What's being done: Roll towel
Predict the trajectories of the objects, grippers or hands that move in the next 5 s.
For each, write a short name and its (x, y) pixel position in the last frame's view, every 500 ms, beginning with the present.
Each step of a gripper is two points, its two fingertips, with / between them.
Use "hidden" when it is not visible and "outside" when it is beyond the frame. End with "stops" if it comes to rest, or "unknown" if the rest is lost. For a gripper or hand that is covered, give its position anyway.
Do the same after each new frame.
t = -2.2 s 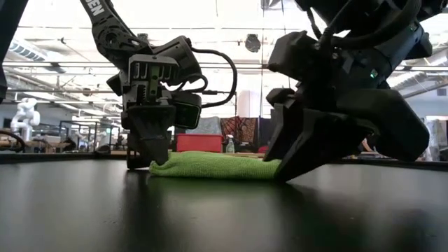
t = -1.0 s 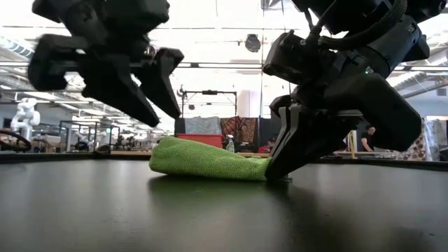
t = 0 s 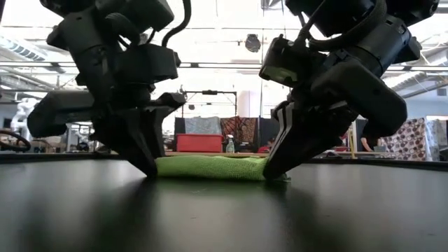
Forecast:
green towel: (218, 167) (223, 167) (227, 163) (227, 161) (226, 161) (226, 161) (227, 161) (226, 160) (226, 160) (223, 161) (216, 162)
left gripper: (153, 176)/(160, 171) (159, 174)/(164, 169) (165, 158)/(168, 156) (166, 158)/(168, 156) (166, 161)/(165, 159) (167, 163)/(164, 161) (167, 162)/(164, 160) (166, 161)/(163, 159) (167, 158)/(164, 157) (165, 157)/(163, 156) (161, 154)/(161, 154)
right gripper: (266, 178)/(263, 172) (271, 176)/(269, 171) (278, 165)/(277, 161) (275, 159)/(275, 156) (269, 155)/(270, 152) (268, 151)/(275, 157) (286, 144)/(297, 151) (311, 127)/(307, 121) (304, 126)/(286, 119) (284, 156)/(269, 140) (276, 175)/(268, 162)

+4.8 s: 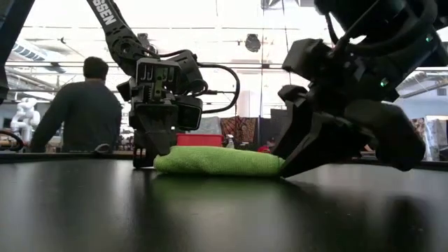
left gripper: (164, 155)/(162, 155) (158, 152)/(160, 151) (156, 143)/(169, 139) (155, 134)/(179, 126) (157, 150)/(174, 142) (159, 167)/(169, 158) (155, 170)/(162, 163) (143, 152)/(153, 152) (143, 146)/(153, 148) (154, 143)/(155, 148) (153, 143)/(154, 148)
right gripper: (281, 176)/(270, 158) (268, 174)/(265, 168) (269, 174)/(267, 168) (271, 174)/(269, 169) (273, 174)/(270, 168) (274, 173)/(272, 168) (280, 160)/(275, 156) (293, 127)/(280, 125) (309, 116)/(289, 113) (290, 158)/(272, 139) (286, 165)/(268, 150)

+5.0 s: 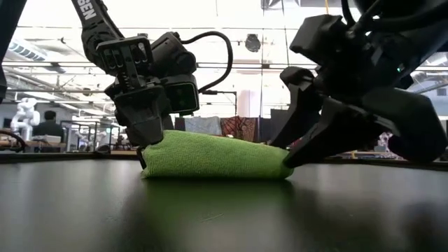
green towel: (216, 157) (209, 160) (206, 158) (214, 159) (215, 160) (216, 164) (217, 163) (216, 161) stops
left gripper: (153, 143)/(154, 148) (151, 146)/(153, 148) (133, 145)/(162, 141) (129, 139)/(157, 133) (136, 150)/(166, 135) (132, 180)/(160, 160) (159, 171)/(163, 163) (152, 173)/(158, 167) (156, 168)/(159, 163) (164, 162)/(163, 159) (169, 143)/(171, 150)
right gripper: (286, 165)/(268, 150) (270, 176)/(263, 162) (267, 174)/(265, 167) (279, 171)/(275, 164) (278, 169)/(275, 163) (276, 167)/(274, 162) (271, 159)/(270, 153) (260, 118)/(268, 113) (293, 135)/(276, 124) (279, 151)/(262, 133) (269, 160)/(258, 144)

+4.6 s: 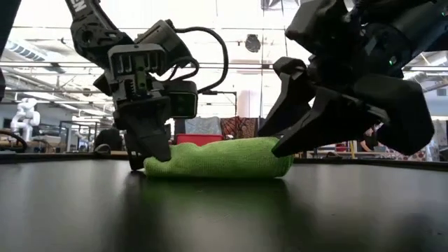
green towel: (220, 159) (216, 158) (212, 157) (211, 157) (212, 159) (213, 161) (213, 160) (211, 159) stops
left gripper: (166, 161)/(164, 158) (169, 138)/(173, 148) (173, 116)/(182, 138) (171, 114)/(184, 136) (160, 143)/(177, 145) (149, 173)/(169, 154) (153, 173)/(164, 159) (154, 170)/(159, 163) (146, 174)/(151, 167) (144, 174)/(149, 168) (149, 172)/(154, 166)
right gripper: (274, 155)/(258, 135) (268, 161)/(258, 147) (261, 168)/(257, 158) (257, 171)/(257, 165) (256, 170)/(256, 164) (256, 168)/(256, 163) (257, 166)/(257, 161) (252, 154)/(253, 151) (237, 127)/(242, 128) (210, 138)/(215, 138) (228, 146)/(231, 145)

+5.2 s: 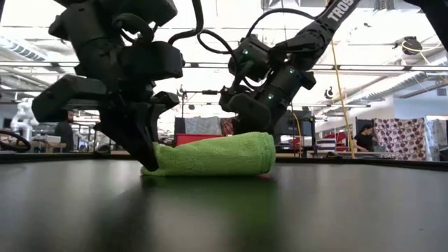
green towel: (211, 156) (210, 157) (209, 156) (205, 155) (198, 155) (192, 155) (188, 152) (188, 153) (196, 157) (204, 157) (209, 155)
left gripper: (153, 171)/(158, 165) (150, 169)/(155, 164) (150, 170)/(155, 165) (146, 168)/(151, 164) (141, 166)/(147, 162) (140, 159)/(147, 156) (142, 142)/(153, 143) (142, 126)/(159, 132) (143, 139)/(165, 139) (149, 168)/(162, 159) (154, 160)/(158, 156)
right gripper: (231, 146)/(234, 145) (227, 126)/(232, 123) (241, 117)/(239, 113) (255, 124)/(247, 116) (246, 137)/(237, 126) (235, 150)/(228, 138) (229, 162)/(226, 154) (229, 167)/(230, 162) (235, 160)/(237, 156) (241, 150)/(244, 147) (259, 134)/(256, 133)

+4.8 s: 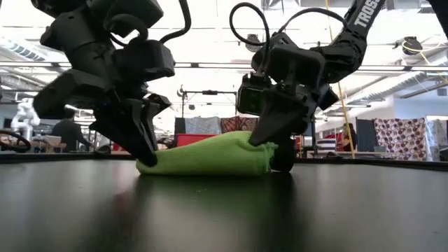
green towel: (209, 155) (209, 155) (209, 155) (205, 156) (202, 156) (209, 154) (218, 156) (219, 154) (214, 152) (206, 154) (207, 154)
left gripper: (152, 166)/(157, 160) (157, 151)/(161, 148) (160, 145)/(163, 144) (159, 146)/(163, 145) (162, 121)/(172, 130) (163, 117)/(181, 124) (165, 162)/(179, 151) (172, 167)/(177, 159) (170, 155)/(174, 152) (167, 150)/(170, 147) (172, 121)/(176, 136)
right gripper: (251, 144)/(254, 143) (271, 118)/(258, 119) (271, 118)/(255, 115) (250, 154)/(244, 144) (246, 168)/(245, 163) (251, 159)/(252, 155) (254, 146)/(259, 147) (257, 129)/(266, 129) (259, 131)/(257, 125) (252, 154)/(247, 148) (252, 161)/(252, 157)

